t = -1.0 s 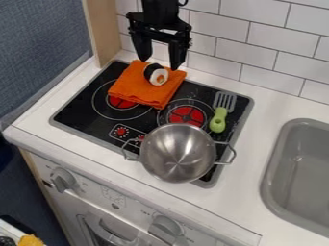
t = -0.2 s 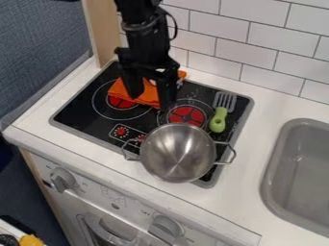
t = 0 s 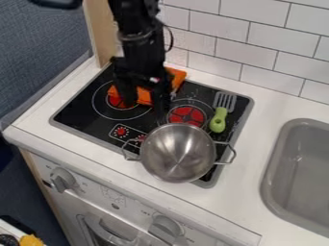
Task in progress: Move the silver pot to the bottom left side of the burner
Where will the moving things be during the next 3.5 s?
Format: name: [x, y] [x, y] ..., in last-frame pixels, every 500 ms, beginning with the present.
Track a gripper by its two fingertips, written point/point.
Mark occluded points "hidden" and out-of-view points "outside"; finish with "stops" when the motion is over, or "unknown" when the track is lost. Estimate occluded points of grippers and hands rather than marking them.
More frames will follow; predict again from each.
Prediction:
silver pot: [178, 153] [178, 151] [176, 146] [142, 123] [107, 100] [90, 94] [83, 98] [78, 102]
black robot gripper: [130, 105]/[161, 118] [135, 137]/[160, 146] [151, 145]/[160, 148] [114, 121]/[122, 125] [77, 98]/[84, 102] [58, 90]/[70, 93] [50, 92]/[74, 95] [44, 93]/[76, 97]

